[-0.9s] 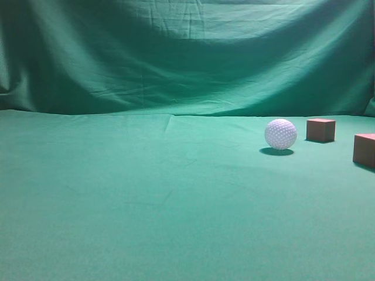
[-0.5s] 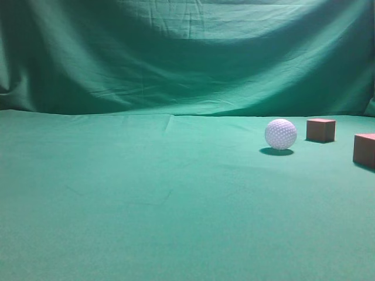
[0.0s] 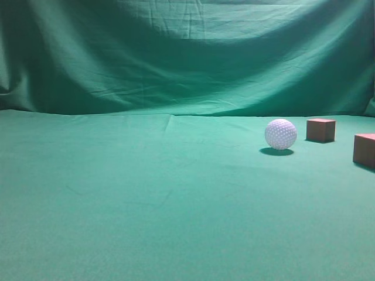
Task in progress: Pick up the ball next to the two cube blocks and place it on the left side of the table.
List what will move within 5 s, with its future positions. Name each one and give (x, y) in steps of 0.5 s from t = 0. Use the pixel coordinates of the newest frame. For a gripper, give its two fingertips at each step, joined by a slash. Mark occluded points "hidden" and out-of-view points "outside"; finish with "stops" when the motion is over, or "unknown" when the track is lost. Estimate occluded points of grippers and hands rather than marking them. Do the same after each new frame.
white golf ball: (281, 134) (281, 134) (281, 134) (281, 134) (281, 134) (282, 134) (231, 92) (112, 74) (26, 106) (13, 127) (13, 128)
robot's right gripper: outside outside outside outside (293, 75)/(306, 76) (263, 134)/(296, 131) (261, 138)/(279, 137) (86, 56)/(106, 61) outside/(18, 113) outside/(22, 127) outside

